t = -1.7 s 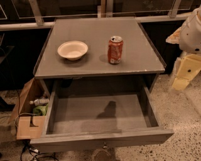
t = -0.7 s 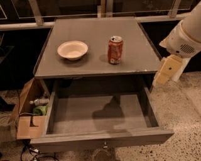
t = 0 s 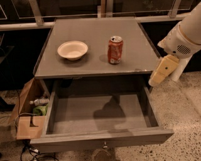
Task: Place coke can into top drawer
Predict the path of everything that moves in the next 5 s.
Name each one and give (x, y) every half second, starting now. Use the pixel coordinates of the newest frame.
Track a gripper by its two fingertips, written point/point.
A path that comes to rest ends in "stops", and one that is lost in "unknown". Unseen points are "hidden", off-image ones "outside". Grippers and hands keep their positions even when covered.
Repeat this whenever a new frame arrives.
red coke can: (115, 50) (115, 50) (115, 50) (115, 50) (115, 50) (114, 50) (113, 50) (109, 50) (106, 51) stops
robot gripper with yellow fingers: (152, 84)/(158, 62) (138, 76)/(147, 57) (132, 72)/(142, 54) (129, 70)/(139, 53) (122, 68)/(131, 51) (113, 67)/(121, 50) (104, 65)/(110, 48) (101, 64)/(107, 49) (103, 62)/(107, 51) (103, 60)/(106, 52) (104, 60)/(106, 52)

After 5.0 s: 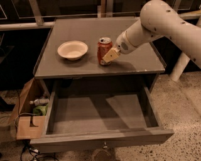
red coke can: (105, 51) (104, 47) (108, 45) (112, 48) (121, 51) (129, 56) (131, 63) (133, 73) (134, 88) (132, 91) (130, 93)
robot gripper with yellow fingers: (104, 60)/(106, 52) (103, 56)/(106, 48) (107, 56)/(110, 47) (111, 59)/(113, 50) (119, 63)/(122, 53) (126, 67)/(129, 57) (128, 74)/(131, 64) (130, 83)/(133, 74) (130, 98)/(134, 89) (127, 100)/(131, 91) (124, 103)/(128, 94)

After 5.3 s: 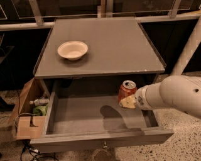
red coke can: (127, 94) (126, 96) (122, 102) (122, 102) (122, 102) (122, 102) (123, 103) (123, 105) (123, 106) stops
robot gripper with yellow fingers: (121, 103)/(125, 95) (119, 105)/(124, 97) (115, 110)/(119, 102) (115, 110)/(119, 102) (115, 110)/(119, 102) (115, 109)/(119, 102) (115, 110)/(120, 103) (115, 111)/(120, 104) (115, 112)/(120, 104) stops

